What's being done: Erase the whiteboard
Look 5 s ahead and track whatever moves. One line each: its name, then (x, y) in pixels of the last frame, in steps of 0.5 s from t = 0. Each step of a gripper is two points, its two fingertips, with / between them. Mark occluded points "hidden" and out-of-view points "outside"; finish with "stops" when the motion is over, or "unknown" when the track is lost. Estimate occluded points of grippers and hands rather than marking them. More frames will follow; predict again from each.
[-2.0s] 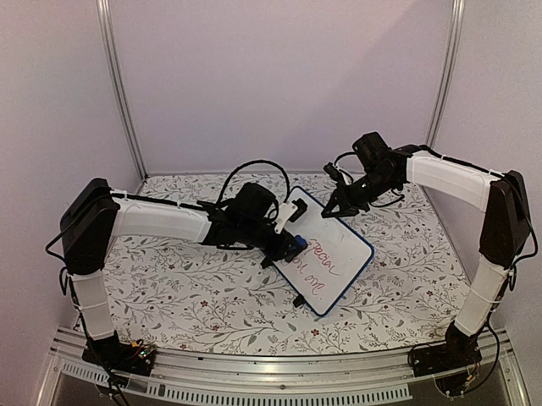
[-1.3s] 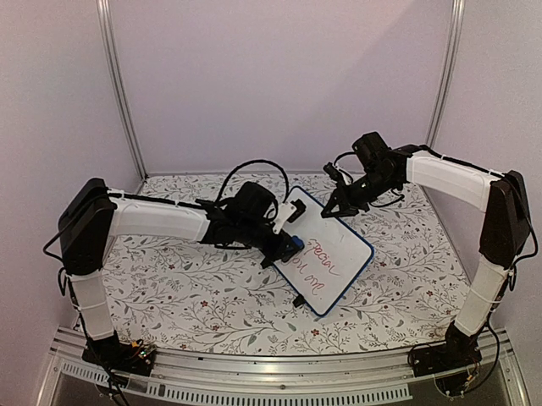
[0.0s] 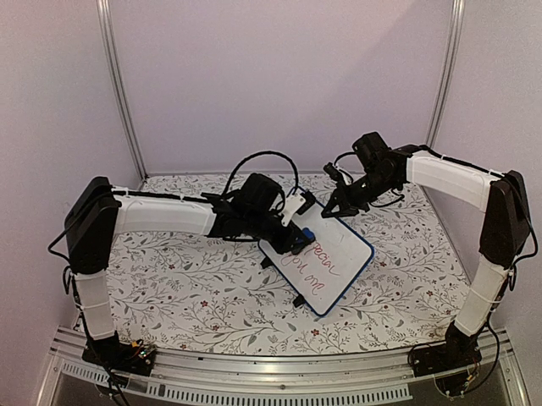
blue and black eraser: (303, 241) (300, 247) (305, 237) (307, 235) (305, 243) (302, 252) (299, 258) (301, 251) (307, 237) (305, 248) (298, 261)
robot's left gripper: (303, 239)/(307, 243) (295, 252)/(300, 256) (299, 242)/(304, 247) (307, 234)/(312, 238) (306, 240)/(311, 244) (302, 250)/(306, 254) (300, 255)/(304, 260) (297, 257)/(301, 261) (307, 229)/(312, 234) (306, 243)/(310, 247) (297, 260)/(301, 264)

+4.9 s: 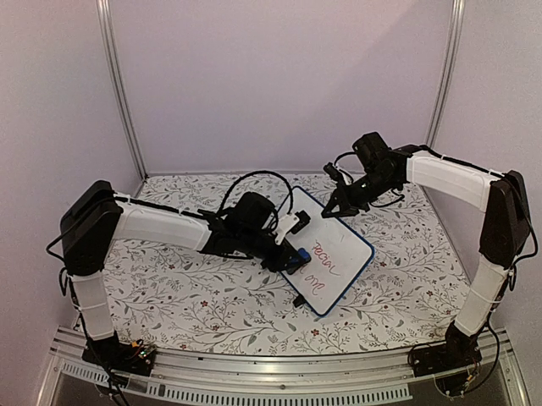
blue and black eraser: (298, 261) (295, 265) (306, 232) (307, 241) (305, 249) (301, 264) (302, 257) (306, 242) (311, 242) (312, 244) (311, 251)
robot's left gripper: (298, 258)/(302, 262) (295, 260)/(299, 265) (305, 228)/(310, 233) (307, 236)/(312, 241) (306, 248)/(311, 252) (301, 263)/(305, 267) (302, 247)/(306, 252) (307, 237)/(311, 242) (312, 239)/(317, 244) (313, 241)/(317, 246) (310, 252)/(315, 257)

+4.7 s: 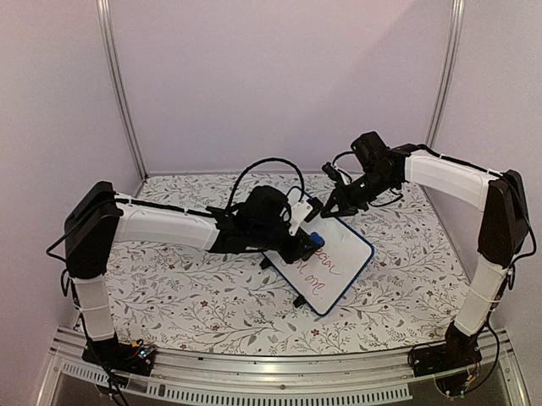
blue and black eraser: (312, 245) (310, 255) (306, 265) (302, 254) (301, 233) (307, 238) (309, 246) (309, 251) (309, 255) (306, 262) (304, 262)
robot's left gripper: (312, 244)/(317, 249) (309, 255)/(314, 260) (303, 269)/(307, 273) (305, 248)/(310, 253) (298, 229)/(304, 233) (308, 235)/(313, 240) (310, 240)/(315, 246) (309, 248)/(314, 254) (308, 252)/(313, 258) (305, 259)/(310, 264) (301, 262)/(306, 267)

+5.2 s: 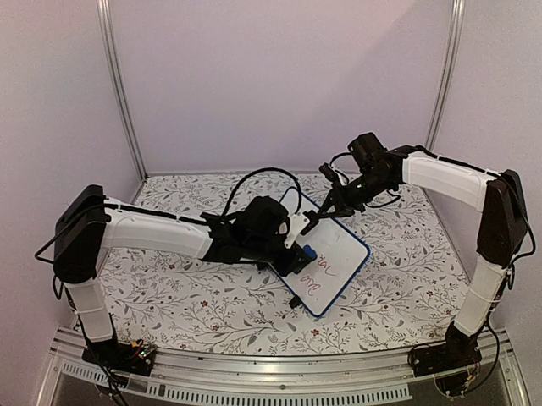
blue and black eraser: (305, 258) (312, 243) (304, 258) (307, 254) (321, 245) (310, 266) (310, 265) (313, 263) (316, 261) (316, 264) (313, 270)
robot's left gripper: (303, 253)/(308, 258) (311, 239)/(316, 244) (303, 258)/(308, 262) (309, 245)/(314, 250) (322, 239)/(327, 244) (310, 264)/(314, 268) (310, 254)/(315, 259) (321, 241)/(326, 245) (318, 255)/(322, 260) (314, 263)/(318, 267) (312, 268)/(317, 272)

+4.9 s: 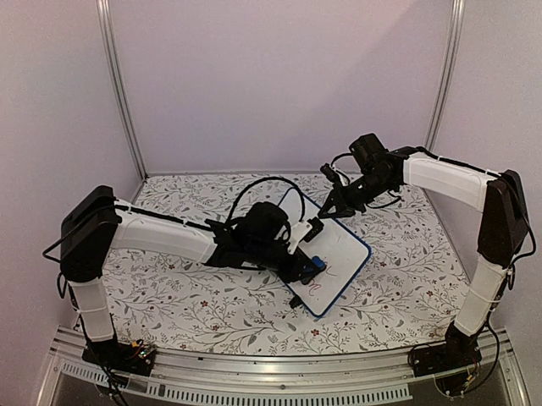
blue and black eraser: (313, 270) (310, 275) (307, 271) (311, 246) (314, 256) (315, 260) (316, 263) (313, 271) (314, 270) (318, 266) (322, 266)
robot's left gripper: (312, 268)/(317, 272) (310, 273)/(314, 277) (306, 265)/(311, 270) (312, 243)/(317, 248) (315, 258)/(319, 264) (317, 258)/(321, 264) (317, 259)/(321, 266) (313, 267)/(318, 273) (307, 276)/(311, 282) (320, 260)/(324, 266) (323, 264)/(327, 270)

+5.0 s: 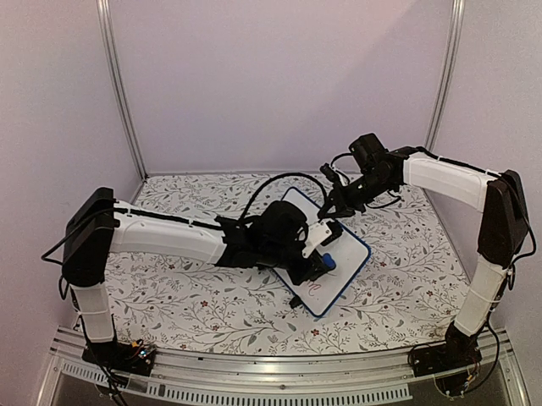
blue and black eraser: (323, 266) (317, 277) (315, 283) (315, 285) (316, 287) (323, 275) (331, 263) (326, 276) (325, 280) (328, 274) (330, 268)
robot's left gripper: (323, 264)/(327, 270) (315, 279)/(319, 285) (317, 275)/(321, 282) (332, 262)/(336, 268) (322, 278)/(325, 285) (316, 282)/(319, 288) (333, 257)/(337, 263) (329, 271)/(333, 277) (323, 278)/(327, 284) (314, 277)/(318, 283) (331, 260)/(336, 267)

